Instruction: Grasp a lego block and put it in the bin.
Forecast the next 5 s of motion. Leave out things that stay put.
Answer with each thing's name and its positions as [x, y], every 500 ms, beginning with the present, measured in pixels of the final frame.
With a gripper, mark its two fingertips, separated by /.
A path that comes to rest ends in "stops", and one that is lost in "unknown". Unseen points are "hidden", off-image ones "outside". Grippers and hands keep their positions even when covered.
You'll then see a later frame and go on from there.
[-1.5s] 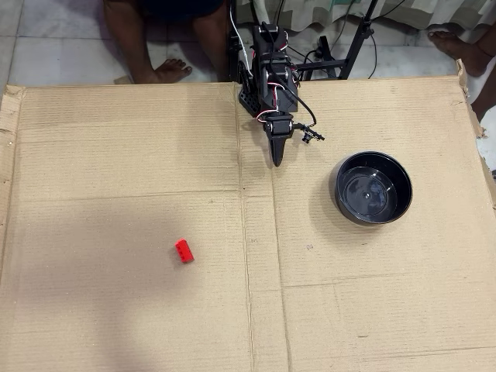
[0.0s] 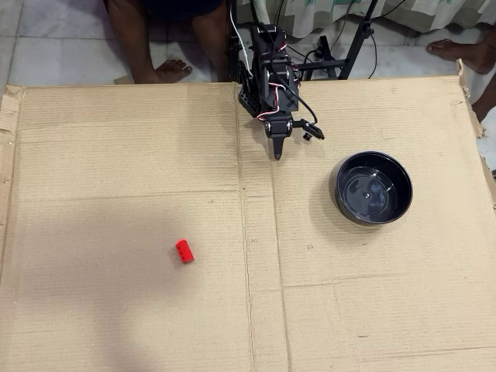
red lego block: [184, 251] [184, 251] [184, 251] [184, 251] [184, 251] [184, 251] [184, 251] [184, 251] [184, 251] [190, 245] [199, 233]
gripper: [277, 160]/[277, 160] [276, 160]/[276, 160] [271, 152]/[271, 155] [242, 179]/[233, 200] [207, 221]/[175, 238] [204, 238]/[168, 251] [201, 247]/[166, 260] [198, 251]/[163, 261] [196, 254]/[175, 260] [191, 253]/[185, 255] [198, 240]/[191, 242]

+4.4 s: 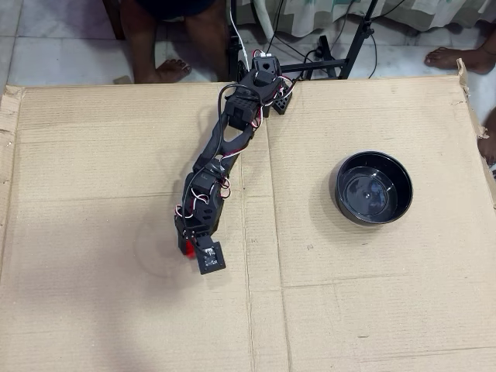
red lego block: [189, 247] [191, 235] [230, 224] [297, 205] [351, 188] [361, 188] [356, 202] stops
gripper: [192, 254]/[185, 255] [195, 244]/[189, 246] [230, 231]/[224, 234] [295, 209]/[291, 213] [362, 187]/[362, 192] [382, 165]/[386, 179] [381, 161]/[387, 178] [347, 157]/[347, 173] [294, 156]/[292, 164] [277, 164]/[279, 169] [274, 165]/[274, 166]

